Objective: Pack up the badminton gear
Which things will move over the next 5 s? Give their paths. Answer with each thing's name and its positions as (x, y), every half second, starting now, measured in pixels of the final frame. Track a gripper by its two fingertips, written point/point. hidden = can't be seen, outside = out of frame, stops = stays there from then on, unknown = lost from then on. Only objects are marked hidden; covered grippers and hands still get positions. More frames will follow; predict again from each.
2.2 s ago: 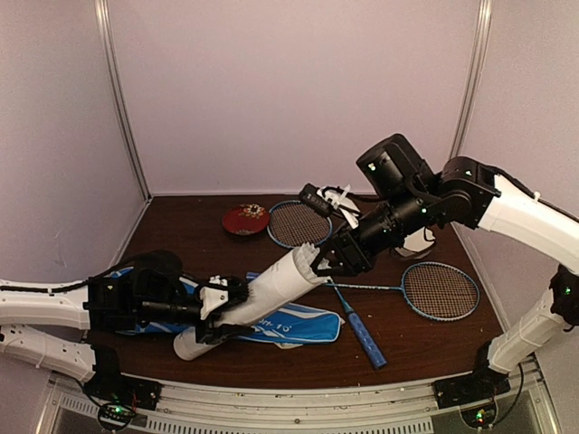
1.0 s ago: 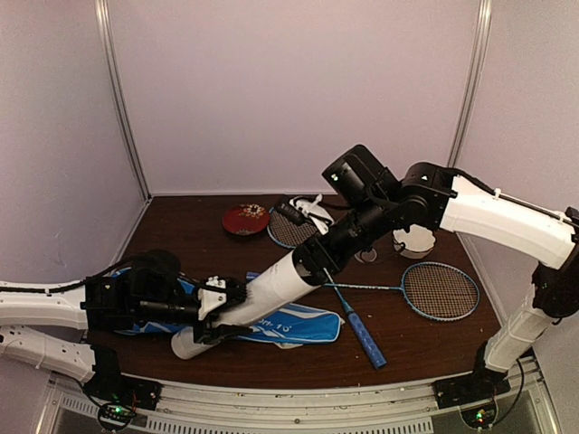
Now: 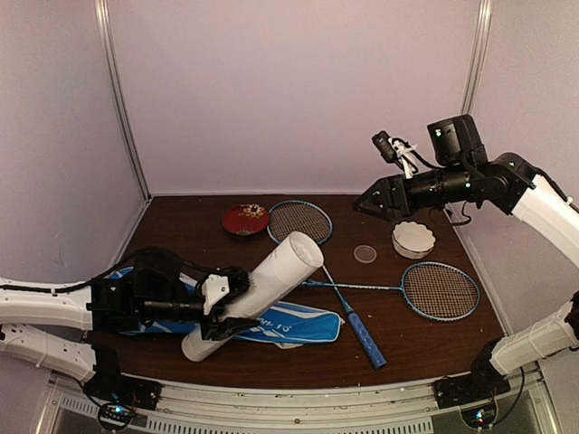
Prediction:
clear round tube lid: (365, 254) (365, 254) (365, 254) (365, 254) (367, 255) (362, 232) (352, 246) (339, 257) (333, 263) (330, 264) (327, 266)
robot's left gripper: (253, 295)/(258, 322) (253, 290)/(261, 314) (254, 287)/(263, 310) (254, 285)/(263, 309) (254, 284)/(263, 308) (248, 292)/(253, 318) (260, 292)/(261, 321) stops
robot's right gripper: (353, 207)/(371, 202) (360, 233)/(374, 229) (369, 239)/(381, 238) (369, 251)/(377, 250) (377, 254)/(377, 254) (376, 216)/(376, 215) (357, 241)/(357, 241) (343, 242)/(343, 242) (340, 254)/(340, 254) (336, 254)/(336, 254) (328, 262)/(336, 254)

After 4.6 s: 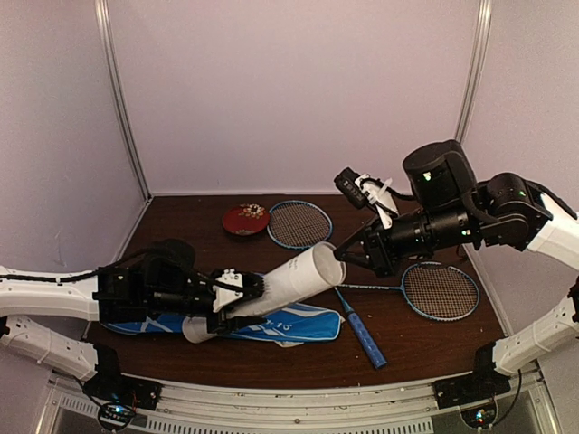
white shuttlecock tube: (262, 293) (261, 295) (260, 298) (232, 230) (209, 220) (186, 211) (186, 217) (177, 210) (182, 215) (185, 217) (181, 213)
clear round tube lid: (330, 264) (327, 266) (324, 271) (286, 161) (260, 166) (234, 174) (231, 187) (223, 185) (230, 191) (233, 194) (229, 190)
robot's left gripper: (262, 291)/(265, 319) (261, 293)/(264, 321) (259, 297)/(261, 325) (231, 223)/(244, 241) (192, 177)/(208, 186) (187, 202)/(198, 214) (184, 204)/(198, 220) (180, 191)/(199, 209) (172, 210)/(202, 223) (145, 281)/(179, 276) (156, 277)/(187, 269)
robot's right gripper: (335, 255)/(336, 255) (327, 263)/(335, 255) (322, 266)/(335, 251) (370, 200)/(386, 190) (360, 230)/(379, 218) (358, 238)/(376, 227) (351, 240)/(371, 230) (342, 247)/(362, 237) (315, 280)/(335, 271) (306, 300)/(325, 290) (308, 311)/(325, 301)

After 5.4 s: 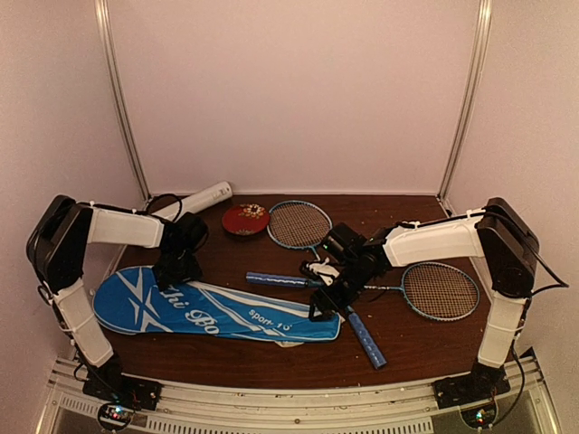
blue racket bag: (206, 307) (207, 304) (199, 311) (189, 294) (169, 274) (192, 277) (199, 278) stops
robot's left gripper: (167, 288)/(191, 279) (179, 282)/(190, 277) (165, 292)/(166, 291) (153, 254)/(155, 253) (154, 208)/(156, 208) (216, 223)/(217, 224) (229, 222)/(232, 224) (255, 217)/(266, 233) (299, 261)/(300, 281) (303, 284)/(303, 293) (307, 282)/(307, 289)
robot's right gripper: (311, 318)/(327, 307) (315, 320)/(328, 311) (317, 322)/(330, 312) (314, 316)/(328, 304) (314, 291)/(329, 279) (330, 284)/(346, 279) (330, 282)/(347, 278) (353, 275)/(370, 277) (377, 262)/(392, 270) (383, 261)/(397, 270) (392, 249)/(403, 257)

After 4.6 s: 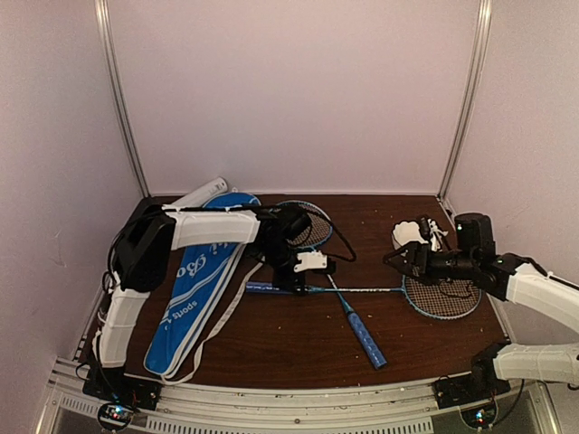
blue badminton racket: (370, 289) (374, 273) (370, 206) (354, 169) (369, 153) (370, 136) (371, 125) (374, 126) (367, 131) (357, 208) (347, 259)
robot's left gripper: (303, 288)/(302, 294) (309, 275)/(309, 282) (301, 236)/(306, 242) (307, 233)/(315, 237) (325, 234)/(331, 238) (328, 223)/(331, 226) (339, 228)/(339, 231) (342, 226)/(342, 229) (318, 213)/(323, 220) (217, 236)/(237, 241) (199, 280)/(211, 285)
robot's right gripper: (384, 259)/(398, 268) (396, 246)/(406, 252) (403, 230)/(412, 237) (373, 192)/(385, 203) (349, 180)/(355, 187) (375, 161)/(372, 164) (374, 150)/(365, 152) (371, 135)/(368, 135) (362, 142)/(362, 142) (355, 212)/(356, 213) (340, 270)/(341, 271)

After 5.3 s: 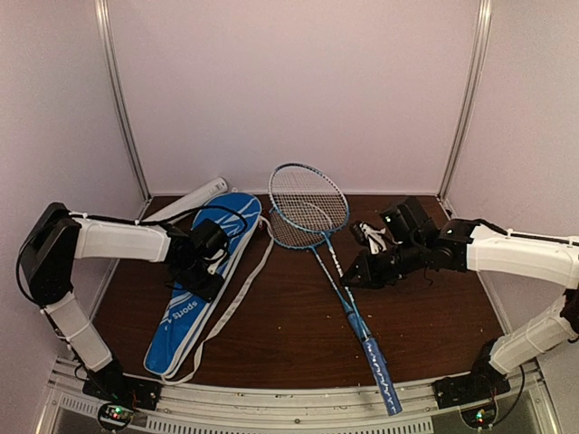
blue racket bag: (203, 278) (204, 278) (215, 277) (231, 279) (240, 285) (249, 290) (253, 294) (254, 297) (252, 298) (248, 295) (247, 294)
blue badminton racket: (343, 277) (344, 279) (356, 295) (350, 326) (326, 320) (302, 313) (285, 305) (279, 299) (274, 294) (267, 291) (264, 291)
robot's left gripper: (204, 291)/(215, 297) (214, 295)/(215, 296) (223, 282)/(223, 282) (238, 271)/(238, 271) (256, 268)/(256, 268) (270, 279)/(270, 279) (273, 288)/(273, 288) (277, 303)/(278, 303) (278, 303)/(278, 303) (267, 298)/(268, 298) (265, 298)/(265, 298)
robot's right gripper: (341, 283)/(343, 283) (343, 286)/(344, 286) (356, 299)/(357, 299) (355, 336)/(356, 335) (322, 326)/(323, 325) (302, 324)/(303, 323) (285, 313)/(286, 313) (276, 298)/(277, 297) (271, 291)/(272, 291) (262, 278)/(272, 282) (291, 309)/(305, 303)

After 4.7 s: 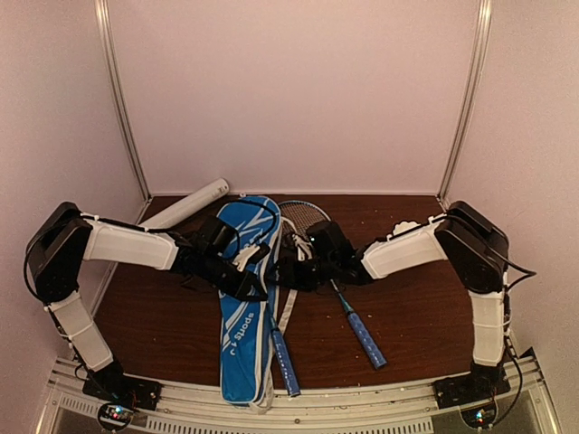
robot's left gripper: (266, 298)/(266, 298) (265, 298)/(265, 298) (261, 294)/(263, 295) (240, 314)/(255, 321) (234, 357)/(249, 362) (238, 360)/(253, 364) (234, 364)/(252, 367) (238, 368)/(251, 370) (245, 368)/(245, 368) stops
robot's right gripper: (264, 279)/(278, 284) (306, 351)/(315, 334) (302, 394)/(310, 369) (296, 387)/(303, 368) (296, 388)/(302, 370) (294, 387)/(301, 371) (291, 389)/(298, 372) (288, 389)/(294, 373) (287, 390)/(291, 377) (279, 384)/(284, 371) (294, 394)/(298, 374)

